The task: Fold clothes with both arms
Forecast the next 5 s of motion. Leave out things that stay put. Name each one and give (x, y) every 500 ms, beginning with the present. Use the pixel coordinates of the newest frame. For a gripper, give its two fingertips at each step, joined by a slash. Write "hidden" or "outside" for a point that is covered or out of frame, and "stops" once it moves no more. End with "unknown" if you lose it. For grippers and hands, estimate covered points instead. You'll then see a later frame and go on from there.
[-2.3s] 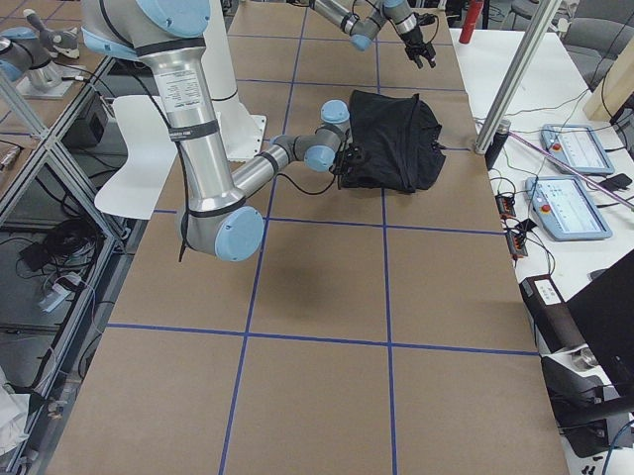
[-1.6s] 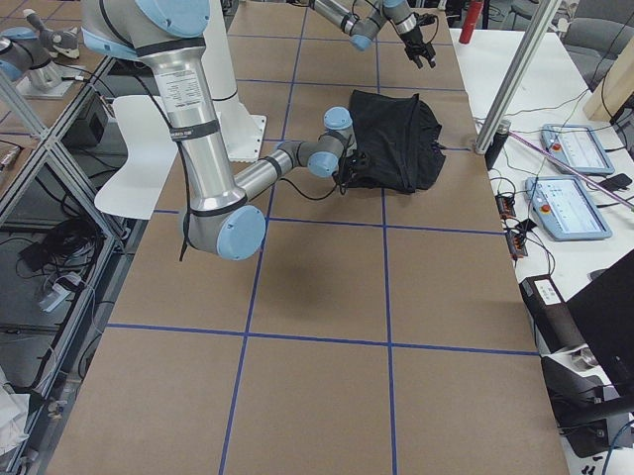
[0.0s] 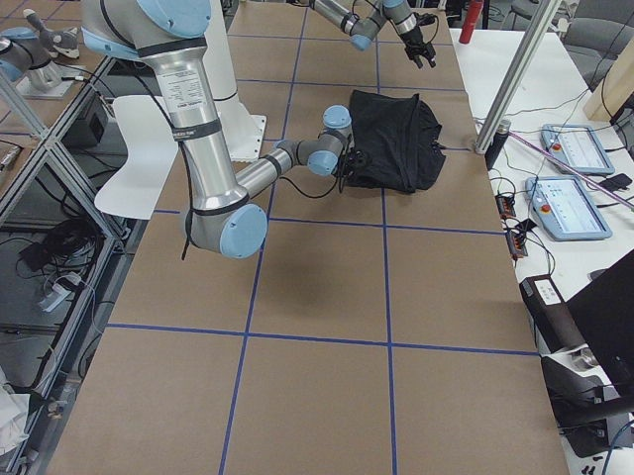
black t-shirt: (390, 142) (376, 147) (358, 151) (335, 153) (335, 153) (335, 153) (335, 153) (335, 153) (335, 153) (337, 153) (346, 151)
robot's left gripper: (421, 68)/(433, 67) (421, 68)/(433, 67) (420, 67)/(432, 66) (411, 69)/(424, 66) (382, 67)/(393, 64) (357, 76)/(367, 75) (342, 87)/(352, 89) (338, 95)/(347, 99) (340, 99)/(346, 102) (342, 101)/(346, 103) (349, 100)/(349, 100)
robot's right gripper: (349, 176)/(348, 177) (331, 171)/(331, 172) (285, 156)/(284, 156) (260, 145)/(251, 152) (292, 140)/(275, 155) (332, 139)/(315, 155) (353, 137)/(335, 154) (355, 138)/(338, 155) (358, 145)/(341, 162) stops

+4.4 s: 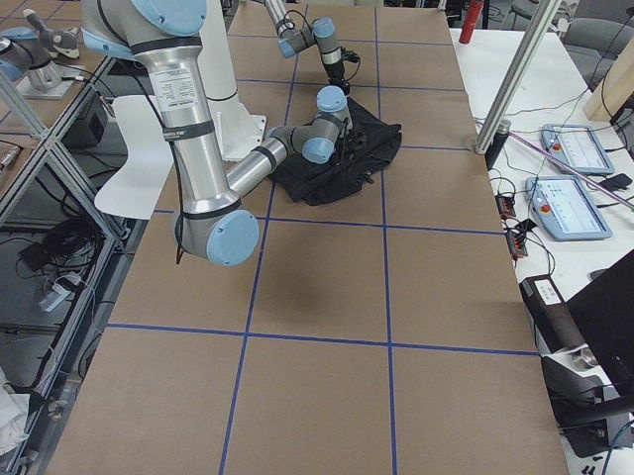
black t-shirt: (335, 153) (344, 151) (354, 149) (361, 148) (367, 148) (372, 147) (372, 147) (372, 147) (370, 149) (366, 150) (363, 152)
robot's left gripper: (342, 101)/(346, 103) (347, 101)/(347, 101) (377, 96)/(377, 96) (425, 106)/(425, 106) (442, 101)/(444, 103) (421, 82)/(424, 87) (407, 73)/(409, 77) stops
robot's right gripper: (357, 147)/(341, 164) (357, 148)/(340, 165) (357, 147)/(340, 165) (358, 146)/(341, 164) (356, 144)/(340, 162) (335, 127)/(323, 141) (310, 134)/(310, 145) (305, 144)/(308, 151) (304, 146)/(307, 151) (308, 148)/(308, 148) (297, 160)/(297, 160)

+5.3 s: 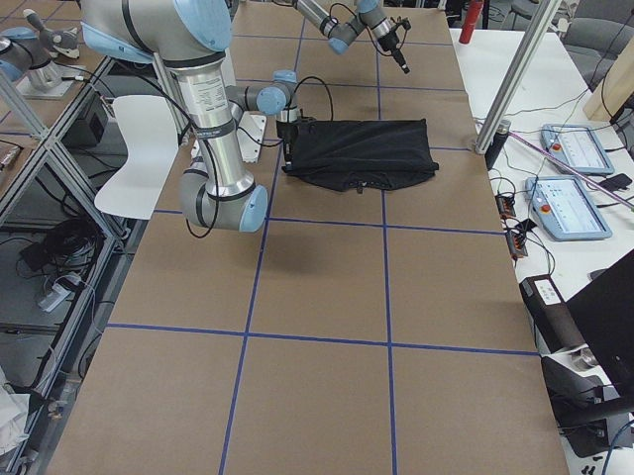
robot's right gripper: (289, 169)/(289, 170) (299, 168)/(298, 173) (315, 157)/(314, 168) (332, 155)/(332, 165) (335, 159)/(336, 169) (338, 160)/(340, 170) (340, 159)/(341, 169) (336, 159)/(338, 169) (338, 161)/(340, 171) stops

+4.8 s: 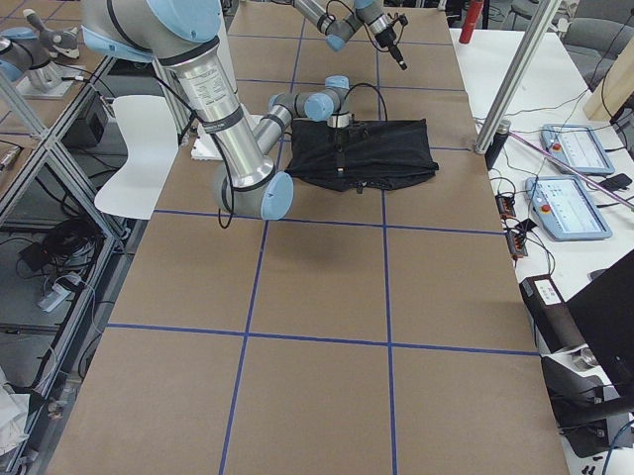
robot's right gripper: (338, 166)/(340, 176) (335, 161)/(337, 171) (335, 158)/(337, 166) (336, 160)/(338, 168) (337, 161)/(339, 170) (336, 161)/(338, 170) (336, 162)/(338, 170) (339, 166)/(341, 174) (337, 161)/(340, 169) (319, 153)/(322, 159) (315, 159)/(316, 162)

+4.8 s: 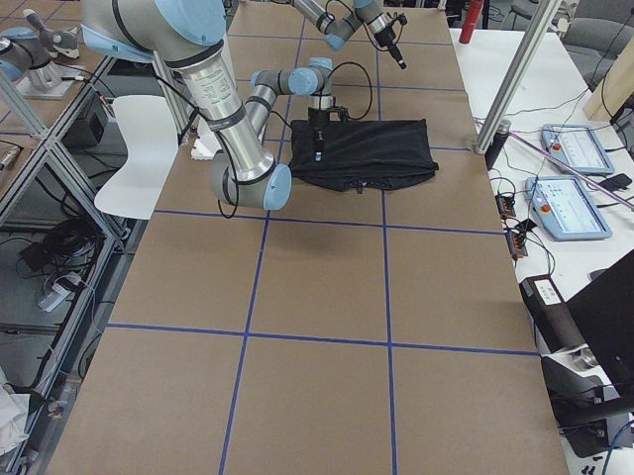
robot's right gripper: (316, 158)/(317, 162) (313, 159)/(315, 162) (309, 161)/(312, 165) (307, 163)/(310, 166) (306, 165)/(309, 167) (308, 167)/(308, 167) (306, 173)/(306, 173) (294, 182)/(294, 182) (299, 178)/(300, 185) (333, 169)/(334, 181) (358, 167)/(361, 178)

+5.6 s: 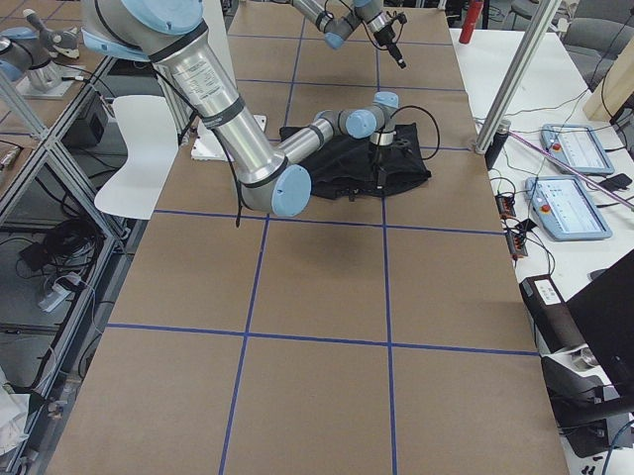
robot's right gripper: (371, 181)/(376, 194) (365, 178)/(367, 192) (345, 163)/(331, 175) (321, 173)/(302, 182) (297, 174)/(278, 181) (294, 176)/(276, 183) (301, 177)/(283, 184) (303, 181)/(285, 188) (301, 185)/(285, 192) (299, 185)/(287, 191) (296, 182)/(290, 185)

